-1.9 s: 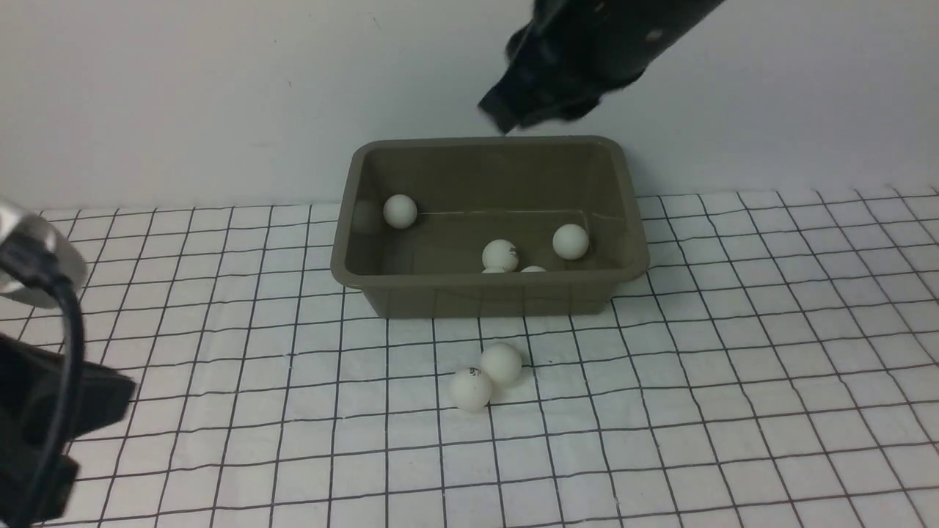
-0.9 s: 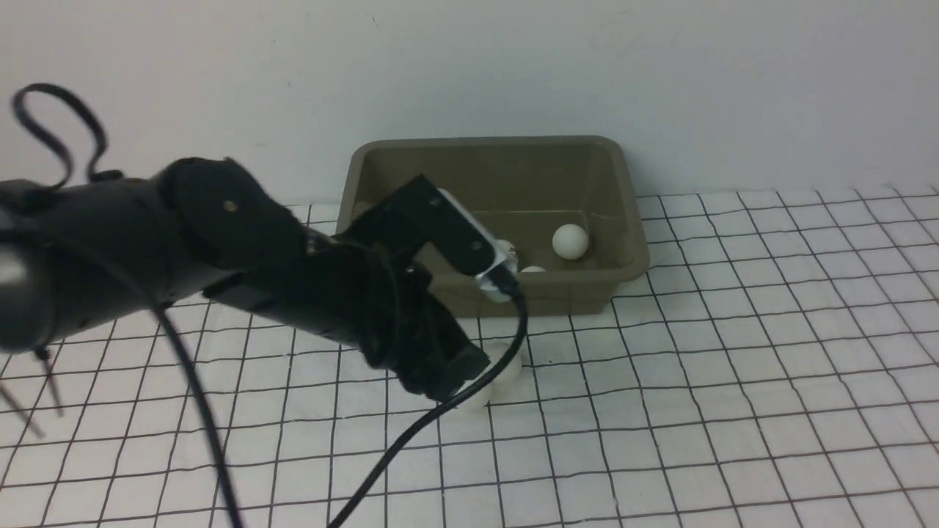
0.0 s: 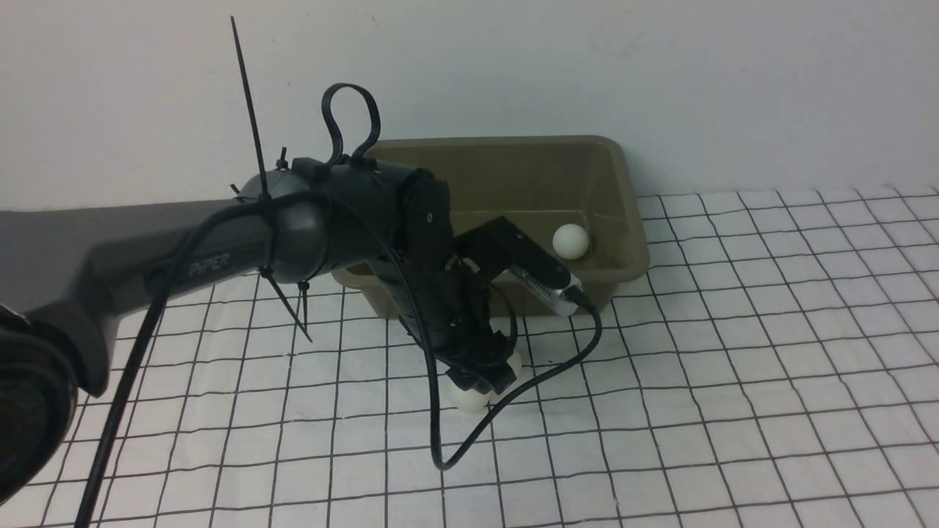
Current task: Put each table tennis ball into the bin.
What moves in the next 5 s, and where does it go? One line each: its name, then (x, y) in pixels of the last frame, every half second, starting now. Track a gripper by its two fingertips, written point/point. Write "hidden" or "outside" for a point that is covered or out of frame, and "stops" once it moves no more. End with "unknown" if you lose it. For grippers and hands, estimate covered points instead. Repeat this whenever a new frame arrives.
white table tennis ball: (471, 389) (471, 389) hidden hidden hidden (459, 257) (452, 249) hidden hidden hidden hidden
robot's left gripper: (462, 367)/(491, 398) (462, 382)/(485, 407) (408, 384)/(429, 414) (463, 158)/(488, 185) (455, 207)/(479, 232) (439, 199)/(471, 226) (503, 317)/(525, 335) (500, 349)/(519, 368) (507, 335)/(533, 370) (487, 325)/(516, 361) (500, 354)/(529, 386)

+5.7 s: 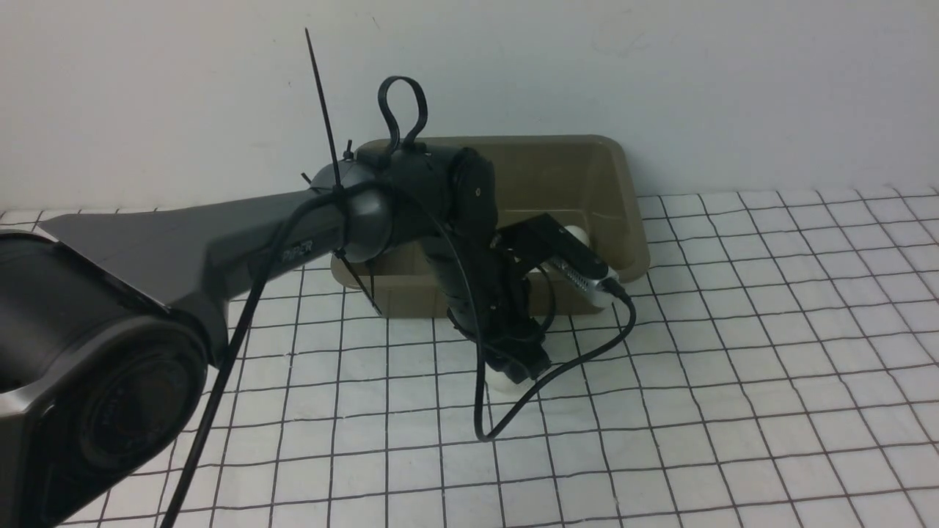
white table tennis ball: hidden hidden (465, 267) (461, 269) (455, 275) (448, 280) stops
white table tennis ball: (505, 370) hidden hidden hidden hidden hidden (481, 243) stops
robot's left gripper: (504, 357)/(524, 380) (483, 360)/(505, 382) (491, 175)/(515, 197) (464, 214)/(488, 237) (453, 190)/(478, 215) (407, 104)/(407, 104) (363, 36)/(363, 36) (297, 149)/(297, 149) (318, 200)/(318, 200) outside outside

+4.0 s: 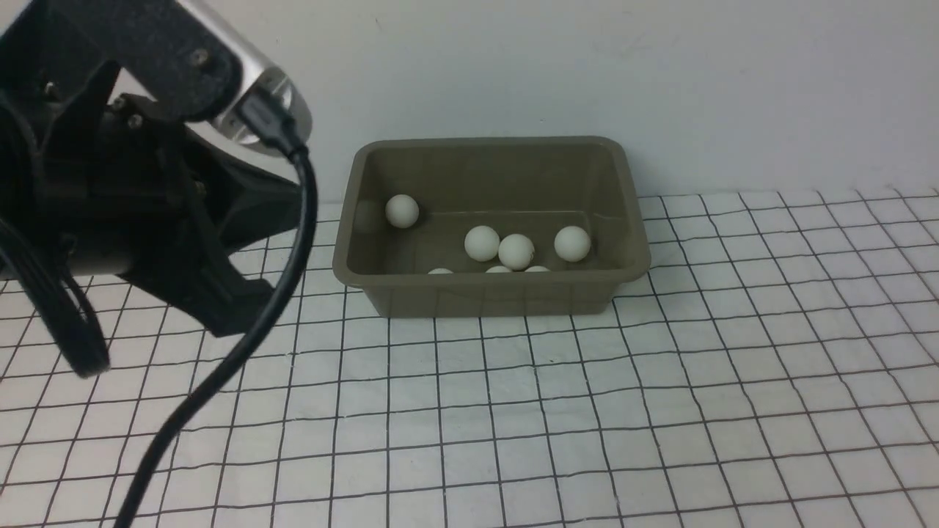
robot's left gripper: (311, 202)/(311, 202) outside outside outside outside outside stops

